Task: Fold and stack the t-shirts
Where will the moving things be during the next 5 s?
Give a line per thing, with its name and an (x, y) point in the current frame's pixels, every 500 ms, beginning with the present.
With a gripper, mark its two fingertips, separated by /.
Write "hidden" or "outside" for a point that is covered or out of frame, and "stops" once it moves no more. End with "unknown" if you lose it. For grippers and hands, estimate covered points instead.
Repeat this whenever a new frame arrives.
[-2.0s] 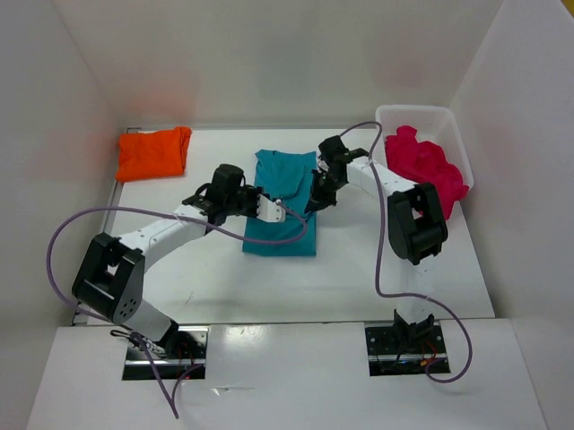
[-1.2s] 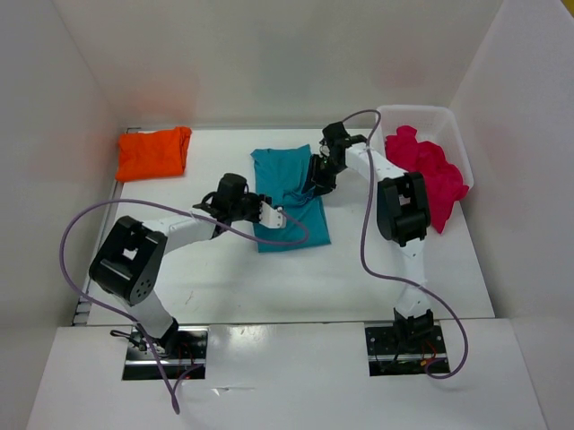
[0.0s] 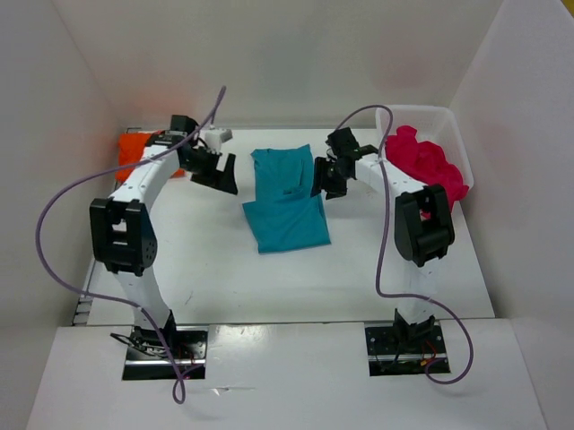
robot's left gripper: (219, 187)/(238, 193) (240, 205)/(259, 207) (244, 214)/(260, 215) (256, 207)/(259, 207) (263, 202)/(263, 202) (272, 194)/(272, 194) (263, 196)/(271, 200) (256, 183)/(268, 189) (249, 176)/(264, 183) (239, 179)/(254, 188) (253, 233)/(263, 251)
robot's right gripper: (313, 195)/(326, 197) (312, 193)/(324, 195) (309, 190)/(320, 192) (312, 192)/(315, 193) (315, 196)/(315, 196) (320, 189)/(320, 189) (319, 189)/(326, 191) (316, 191)/(316, 191) (302, 200)/(302, 200) (298, 176)/(298, 176) (320, 211)/(335, 214)

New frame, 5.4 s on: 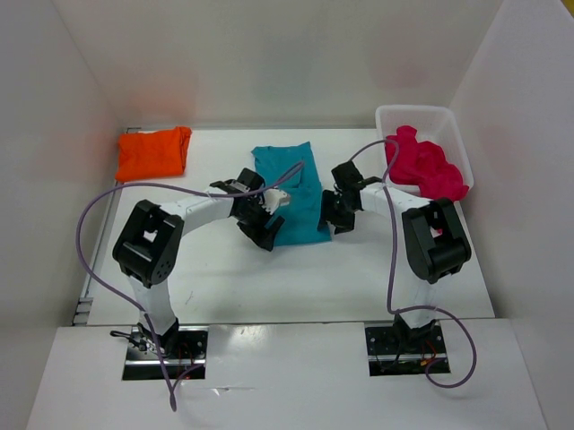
teal t-shirt: (291, 196) (291, 196) (291, 196) (291, 196) (288, 211) (290, 220) (294, 225) (297, 217) (298, 210) stops
robot's left gripper: (259, 236)/(272, 250) (265, 242)/(274, 248) (269, 247)/(269, 247) (268, 247)/(268, 247) (252, 256)/(252, 256) (245, 253)/(245, 253) (262, 221)/(262, 221) (269, 206)/(269, 206) (274, 185)/(282, 189) (254, 162)/(271, 172) (263, 175)/(280, 188)
robot's right gripper: (319, 228)/(334, 232) (318, 236)/(332, 240) (321, 240)/(329, 242) (325, 240)/(325, 240) (314, 253)/(314, 253) (309, 271)/(309, 271) (325, 238)/(325, 238) (329, 216)/(329, 216) (328, 190)/(334, 194) (332, 174)/(343, 180) (328, 192)/(344, 199)

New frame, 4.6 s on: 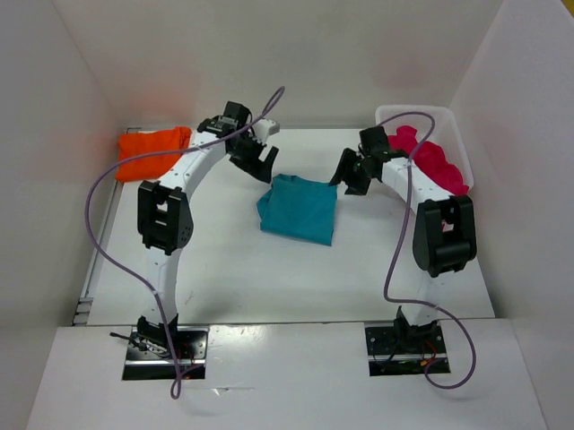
teal t-shirt: (299, 209) (299, 209) (299, 209) (300, 206) (299, 199) (299, 195) (299, 195) (305, 197) (310, 199) (284, 185) (242, 167)
robot's left gripper: (253, 170)/(271, 182) (265, 173)/(283, 185) (281, 186)/(282, 187) (289, 184)/(289, 184) (283, 170)/(283, 170) (259, 166)/(276, 171) (257, 194)/(273, 197) (277, 200)/(286, 200) (286, 208)/(286, 208) (261, 186)/(261, 186) (209, 160)/(209, 160)
robot's right gripper: (331, 184)/(345, 191) (327, 194)/(342, 201) (329, 201)/(329, 201) (331, 189)/(331, 189) (327, 180)/(327, 180) (319, 164)/(334, 170) (325, 198)/(342, 206) (324, 198)/(340, 206) (330, 187)/(345, 196) (352, 170)/(368, 180) (354, 174)/(371, 183)

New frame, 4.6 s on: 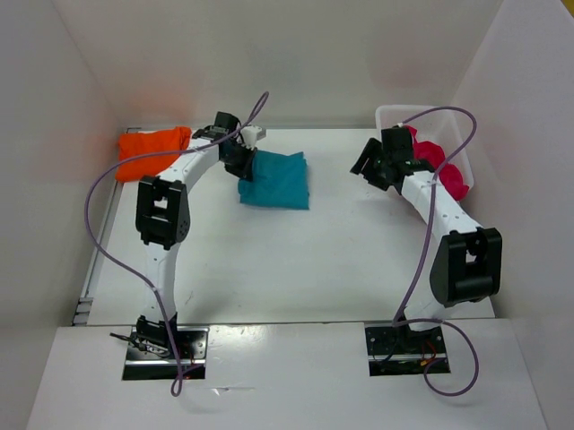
teal t-shirt: (274, 180) (230, 163) (186, 145) (160, 144) (152, 146) (152, 146) (152, 146) (152, 146) (146, 147) stops
robot's left gripper: (251, 179)/(251, 179) (200, 156)/(200, 156) (153, 133)/(153, 133) (135, 135)/(135, 135) (98, 137)/(121, 143) (90, 139)/(118, 144) (143, 117)/(166, 124) (142, 135)/(164, 136) (137, 144)/(157, 142) (128, 127)/(150, 127) (139, 103)/(164, 110)
robot's right gripper: (353, 171)/(369, 180) (354, 174)/(371, 183) (355, 176)/(372, 185) (355, 177)/(372, 186) (353, 176)/(370, 185) (352, 176)/(369, 185) (351, 180)/(368, 188) (357, 183)/(375, 192) (354, 176)/(373, 184) (399, 152)/(423, 168) (425, 181)/(450, 193)

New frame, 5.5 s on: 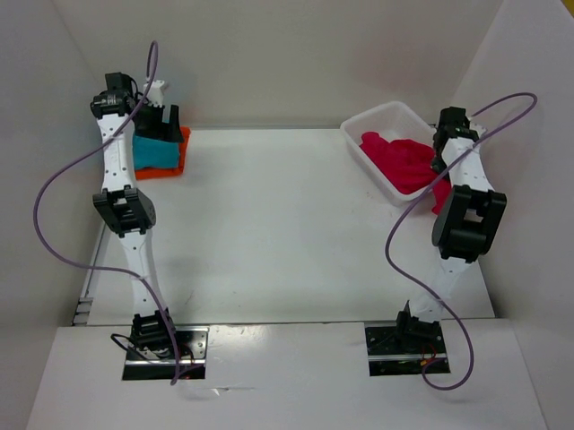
crimson t-shirt: (412, 168) (409, 165) (355, 144) (293, 136) (251, 193) (239, 210) (239, 210) (239, 210) (240, 210) (244, 210) (248, 210)
white plastic basket: (400, 152) (398, 150) (397, 150) (397, 150) (398, 150) (425, 161) (429, 165) (427, 161) stops
robot's left gripper: (162, 136)/(183, 141) (157, 131)/(180, 136) (156, 131)/(180, 136) (149, 125)/(174, 130) (142, 129)/(167, 134) (143, 130)/(168, 135) (142, 130)/(168, 134) (142, 129)/(167, 134) (145, 132)/(169, 141) (175, 231)/(189, 252) (185, 249)/(196, 274)
robot's right gripper: (445, 178)/(445, 178) (436, 172)/(438, 173) (408, 97)/(411, 98) (308, 89)/(344, 87) (371, 174)/(398, 173) (383, 172)/(383, 172) (380, 172)/(383, 172) (378, 169)/(390, 169) (353, 151)/(383, 148) (293, 170)/(306, 169) (292, 188)/(302, 187)

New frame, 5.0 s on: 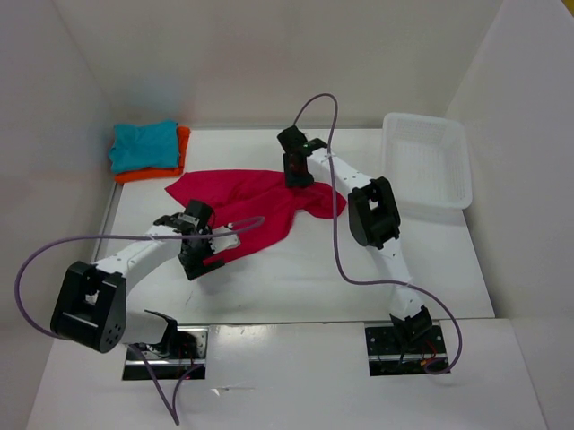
crimson t-shirt: (248, 210) (256, 208) (259, 207) (262, 162) (281, 140) (277, 191) (277, 207) stops
robot's left gripper: (185, 249)/(196, 275) (190, 263)/(190, 264) (197, 258)/(197, 258) (175, 151)/(175, 151) (167, 142)/(167, 142) (172, 230)/(172, 230) (164, 259)/(164, 259) (163, 260)/(163, 260) (164, 261)/(164, 261) (163, 262)/(163, 262) (159, 263)/(159, 263)
robot's right gripper: (292, 188)/(302, 187) (300, 194)/(310, 193) (309, 194)/(309, 194) (322, 120)/(322, 120) (361, 111)/(361, 111) (350, 222)/(350, 222) (331, 274)/(338, 275) (335, 257)/(354, 269) (338, 234)/(354, 241) (348, 237)/(348, 237) (357, 263)/(357, 263)

